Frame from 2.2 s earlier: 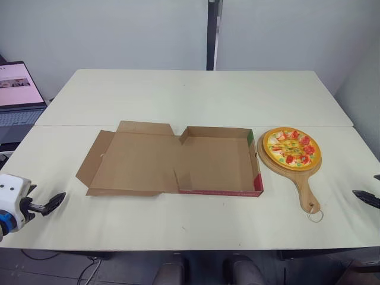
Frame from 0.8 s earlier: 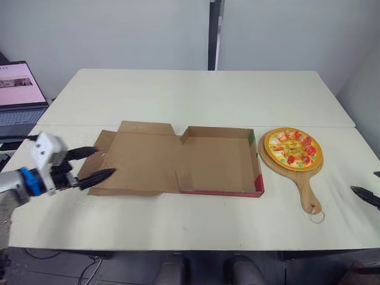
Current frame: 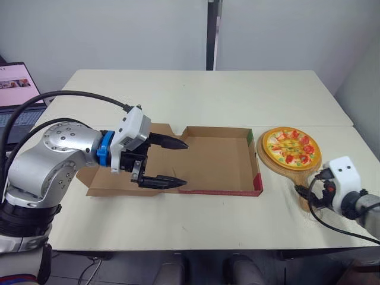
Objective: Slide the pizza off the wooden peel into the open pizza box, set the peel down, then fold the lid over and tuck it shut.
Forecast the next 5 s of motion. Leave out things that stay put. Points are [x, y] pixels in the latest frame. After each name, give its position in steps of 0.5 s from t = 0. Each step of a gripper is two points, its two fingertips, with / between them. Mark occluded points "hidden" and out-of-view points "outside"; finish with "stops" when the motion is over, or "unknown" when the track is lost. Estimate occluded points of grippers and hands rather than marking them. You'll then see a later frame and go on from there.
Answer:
toy pizza: [292, 148] [288, 146] [287, 141] [284, 138] [262, 132] [240, 126] [226, 141] [213, 163] stops
wooden pizza peel: [293, 160] [290, 158] [290, 154] [286, 151] [266, 144] [246, 137] [245, 134] [249, 132] [275, 141] [301, 151] [317, 161]
left gripper: [189, 147]/[188, 182] [193, 149]/[191, 186] [194, 148]/[192, 185] [189, 145]/[189, 179] [177, 145]/[178, 178] [165, 146]/[167, 177] [162, 151]/[164, 181] [161, 152]/[163, 183] [164, 152]/[165, 183] [167, 152]/[168, 183] [170, 150]/[171, 182]
right gripper: [294, 186]/[315, 176] [291, 181]/[307, 174] [297, 177]/[304, 174] [295, 173]/[303, 169] [283, 164]/[291, 157] [270, 156]/[278, 146] [272, 154]/[279, 143] [277, 150]/[284, 139] [297, 163]/[306, 155] [317, 177]/[328, 171] [328, 189]/[340, 185]

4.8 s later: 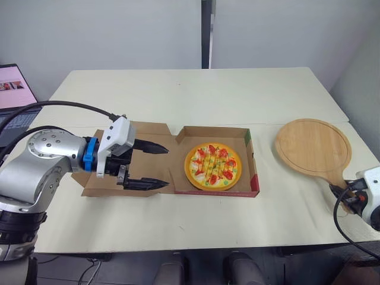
wooden pizza peel: [317, 156] [318, 169] [318, 171] [319, 172] stops
left gripper: [169, 151]/[170, 183] [172, 149]/[173, 181] [172, 151]/[173, 183] [142, 163]/[149, 180] [110, 178]/[119, 178] [116, 175]/[120, 180] [122, 174]/[121, 183] [125, 181]/[125, 185] [126, 181]/[126, 183] [119, 179]/[119, 181] [108, 178]/[109, 181]
right gripper: [330, 185]/[341, 180] [327, 197]/[339, 193] [320, 189]/[340, 174] [271, 171]/[284, 146] [234, 174]/[236, 143] [231, 174]/[233, 144] [229, 174]/[231, 144] [228, 174]/[230, 144] [227, 173]/[229, 143] [224, 173]/[226, 142] [221, 174]/[222, 142]

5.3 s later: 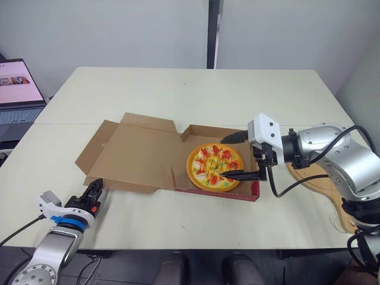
toy pizza: [215, 167] [213, 165] [211, 162] [210, 162] [210, 162] [206, 162] [195, 159] [188, 154] [187, 153] stops
cardboard pizza box: [170, 158] [175, 146] [180, 133] [191, 134] [193, 135] [193, 135] [197, 137] [195, 129] [193, 125] [190, 124] [188, 123]
left gripper: [102, 178]/[102, 180] [115, 154]/[116, 156] [129, 129]/[129, 131] [149, 132]/[149, 135] [151, 134]/[151, 136] [148, 128]/[149, 131] [160, 111]/[160, 114] [156, 95]/[157, 97] [152, 91]/[152, 94] [148, 91]/[149, 94] [145, 91]/[146, 94]
right gripper: [219, 174]/[220, 142] [219, 170]/[221, 139] [218, 165]/[222, 135] [230, 139]/[234, 122] [246, 132]/[246, 124] [251, 136]/[251, 132] [249, 160]/[250, 157] [240, 173]/[241, 171] [236, 153]/[236, 151] [233, 126]/[234, 123] [231, 98]/[231, 95]

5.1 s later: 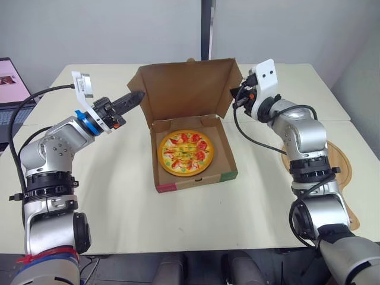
toy pizza: [185, 153] [201, 153] [211, 154] [210, 156] [210, 157] [210, 157] [208, 158] stops
cardboard pizza box: [188, 122] [207, 120] [220, 122] [219, 132] [218, 141] [216, 156] [212, 160] stops
left gripper: [144, 91]/[145, 94] [166, 87]/[166, 90] [181, 87]/[182, 90] [181, 97]/[181, 100] [179, 110]/[179, 112] [173, 134]/[174, 136] [170, 138]/[171, 141] [168, 141]/[169, 144] [169, 143]/[170, 145] [171, 145]/[172, 147] [166, 146]/[172, 150]
right gripper: [230, 93]/[230, 90] [250, 92]/[250, 89] [263, 100]/[264, 97] [262, 115]/[263, 112] [261, 125]/[262, 123] [260, 143]/[262, 140] [256, 154]/[258, 152] [246, 165]/[257, 156] [263, 174]/[282, 160] [262, 157]/[271, 149] [249, 146]/[250, 144]

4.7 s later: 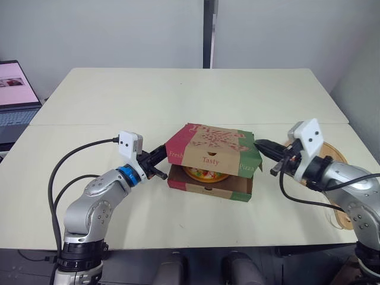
left gripper: [172, 145]/[173, 148] [162, 146]/[170, 150] [148, 135]/[157, 145] [190, 143]/[192, 147] [202, 147]/[202, 149] [205, 149]/[205, 152] [208, 152]/[208, 154] [208, 156]/[208, 159] [208, 160]/[208, 163] stops
right gripper: [254, 144]/[255, 141] [246, 147]/[247, 145] [242, 150]/[243, 148] [242, 151]/[243, 148] [245, 159]/[246, 156] [250, 168]/[250, 166] [254, 178]/[254, 176] [245, 181]/[251, 170] [237, 184]/[248, 165] [233, 186]/[245, 162] [241, 182]/[247, 170]

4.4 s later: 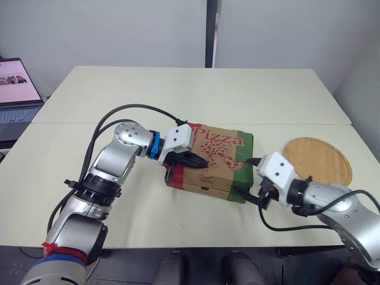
left gripper: [208, 164]/[208, 166] [207, 161]/[207, 164] [206, 159]/[206, 162] [206, 162]/[205, 164] [205, 160]/[205, 162] [200, 156]/[200, 158] [195, 152]/[194, 155] [193, 151]/[192, 153] [195, 153]/[195, 156] [197, 155]/[197, 158] [199, 161]/[199, 163]
right gripper: [231, 186]/[245, 160] [239, 183]/[246, 168] [247, 179]/[248, 176] [249, 185]/[249, 182] [227, 173]/[227, 170] [224, 172]/[225, 169] [221, 171]/[222, 169] [220, 172]/[221, 167] [219, 177]/[223, 163] [219, 181]/[225, 159] [218, 185]/[226, 158]

